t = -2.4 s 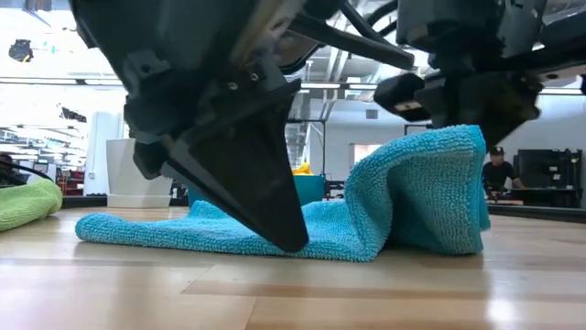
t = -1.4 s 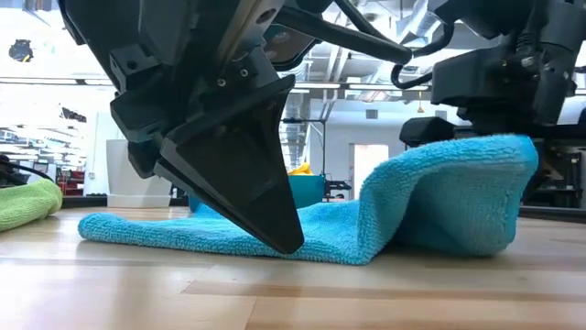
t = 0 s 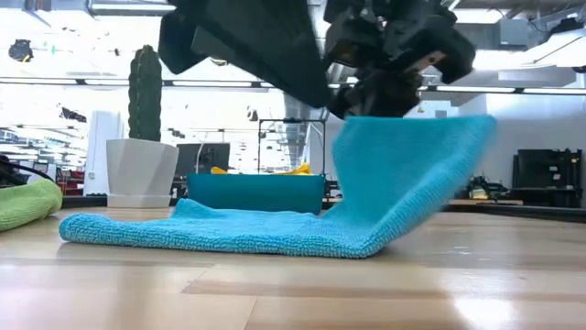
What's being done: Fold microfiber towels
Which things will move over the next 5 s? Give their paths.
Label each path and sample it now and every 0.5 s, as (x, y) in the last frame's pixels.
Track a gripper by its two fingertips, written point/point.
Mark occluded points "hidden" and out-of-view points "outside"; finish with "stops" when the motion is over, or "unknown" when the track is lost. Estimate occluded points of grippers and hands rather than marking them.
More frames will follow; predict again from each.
blue microfiber towel: (307, 206) (300, 211) (294, 215) (292, 219) (289, 222) (288, 224) (283, 223) (275, 221) (267, 220) (261, 220) (252, 221)
robot's left gripper: (322, 107)/(322, 107) (277, 130)/(277, 130) (279, 128)/(279, 128) (278, 129)/(278, 129) (265, 133)/(265, 133) (296, 143)/(296, 143) (321, 151)/(321, 151) (314, 159)/(314, 159) (278, 186)/(278, 186) (339, 145)/(339, 145) (387, 208)/(387, 208)
robot's right gripper: (361, 149)/(360, 150) (356, 201)/(355, 202) (342, 200)/(339, 202) (316, 174)/(316, 178) (369, 155)/(368, 161) (438, 186)/(438, 196) (446, 231)/(449, 236) (438, 212)/(439, 213) (392, 174)/(393, 176) (393, 167)/(393, 169) (400, 170)/(400, 172)

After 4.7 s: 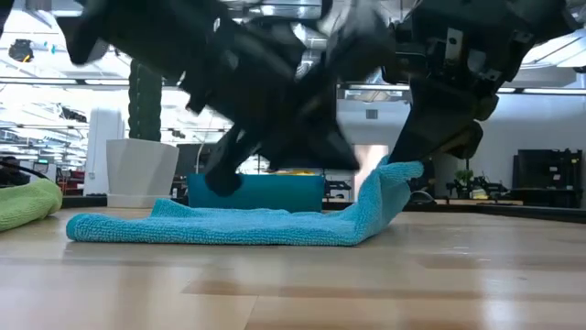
blue microfiber towel: (258, 220) (247, 222) (249, 221) (251, 219) (244, 224) (235, 223) (235, 222) (238, 222) (235, 223) (232, 225) (227, 227)
robot's left gripper: (360, 165)/(360, 165) (384, 206)/(384, 206) (402, 223)/(402, 223) (250, 149)/(250, 149) (241, 229)/(241, 229) (245, 228)/(245, 228) (245, 227)/(245, 227) (252, 227)/(252, 227) (258, 227)/(258, 227) (262, 106)/(262, 106) (270, 101)/(270, 101)
robot's right gripper: (394, 167)/(394, 168) (400, 170)/(400, 172) (393, 162)/(393, 165) (383, 139)/(383, 142) (363, 175)/(363, 178) (310, 164)/(311, 167) (311, 154)/(311, 162) (308, 135)/(307, 160) (310, 130)/(306, 159) (369, 147)/(368, 152) (332, 196)/(333, 198)

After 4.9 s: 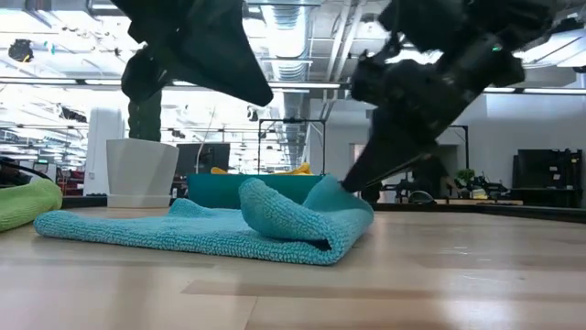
blue microfiber towel: (229, 226) (217, 227) (214, 227) (209, 226) (207, 226) (197, 226) (194, 228) (183, 233) (186, 235) (188, 235) (178, 236)
robot's left gripper: (269, 102)/(269, 102) (315, 75)/(315, 75) (295, 172)/(295, 172) (222, 220)/(222, 220) (201, 241)/(201, 241) (271, 85)/(271, 85) (313, 238)/(313, 238) (280, 267)/(280, 267) (309, 125)/(309, 125) (134, 81)/(134, 81) (62, 177)/(62, 177)
robot's right gripper: (344, 188)/(344, 191) (311, 204)/(314, 206) (310, 206)/(312, 208) (303, 165)/(305, 169) (305, 188)/(306, 191) (300, 228)/(301, 229) (298, 225)/(300, 227) (284, 205)/(287, 205) (281, 200)/(284, 201) (270, 122)/(270, 131) (202, 257)/(208, 258)

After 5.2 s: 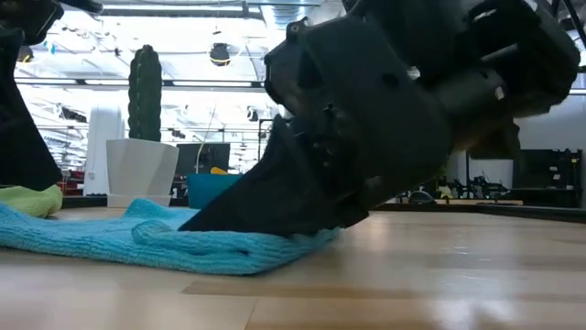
blue microfiber towel: (172, 237) (179, 242) (186, 240) (185, 241) (175, 243) (172, 244) (204, 240) (245, 236) (285, 231) (293, 230) (294, 230)
robot's left gripper: (51, 183)/(51, 183) (50, 183)/(50, 183) (36, 134)/(36, 134) outside outside outside outside (208, 238)/(208, 238) (166, 138)/(168, 138) (102, 207)/(148, 193) (125, 243)/(153, 236)
robot's right gripper: (203, 272)/(208, 271) (173, 220)/(181, 221) (193, 110)/(199, 119) outside/(237, 1) outside/(257, 6) outside/(264, 4) (289, 149)/(293, 153) (338, 192)/(340, 193) (331, 129)/(334, 135) (337, 128)/(338, 134) (337, 128)/(339, 134)

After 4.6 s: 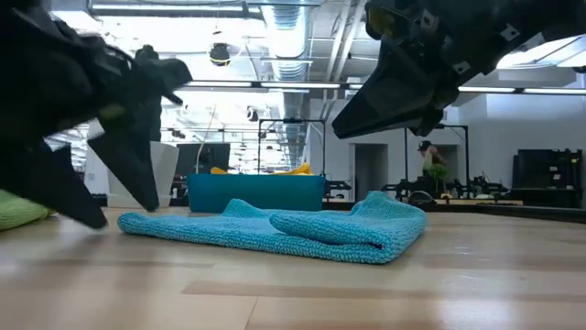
blue microfiber towel: (293, 230) (294, 230) (307, 229) (326, 220) (350, 224) (376, 227) (390, 229) (411, 232) (439, 238) (437, 237) (427, 231)
robot's left gripper: (103, 224)/(150, 209) (136, 243)/(154, 238) (184, 188)/(185, 188) (311, 124)/(311, 124) (355, 162)/(355, 162) (395, 111)/(395, 111) (432, 191)/(432, 191) (499, 175)/(502, 173) (507, 132)/(566, 90) outside (350, 117)/(353, 110)
robot's right gripper: (337, 128)/(338, 134) (339, 129)/(342, 135) (392, 60)/(392, 72) (443, 80)/(443, 91) (444, 208)/(446, 210) (421, 235)/(424, 236) (416, 222)/(418, 224) (416, 163)/(418, 168) (445, 119)/(446, 126) (513, 130)/(505, 144) (451, 226)/(456, 231)

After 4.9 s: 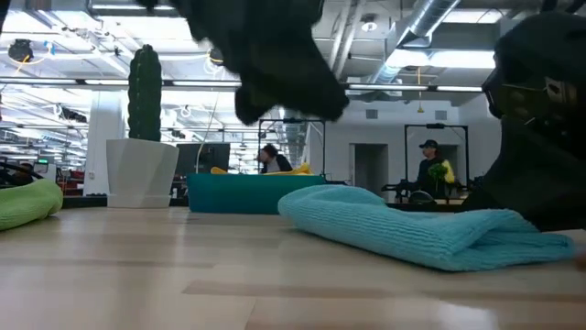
blue microfiber towel: (426, 231) (432, 229) (440, 231) (453, 234) (460, 234) (462, 236) (471, 240) (476, 242) (476, 242) (476, 242) (493, 238)
robot's left gripper: (343, 112)/(347, 104) (353, 169)/(354, 166) (351, 223)/(353, 221) (373, 203)/(375, 199) (394, 177)/(396, 172) (374, 152)/(376, 150) (396, 186)/(396, 186) (376, 227)/(376, 227) (331, 110)/(331, 110) (333, 89)/(333, 89) (321, 99)/(321, 99)
robot's right gripper: (450, 228)/(455, 234) (456, 231)/(460, 236) (495, 237)/(499, 242) (452, 74)/(453, 86) (465, 212)/(467, 222) (494, 257)/(495, 264) (509, 258)/(508, 266) outside outside outside outside

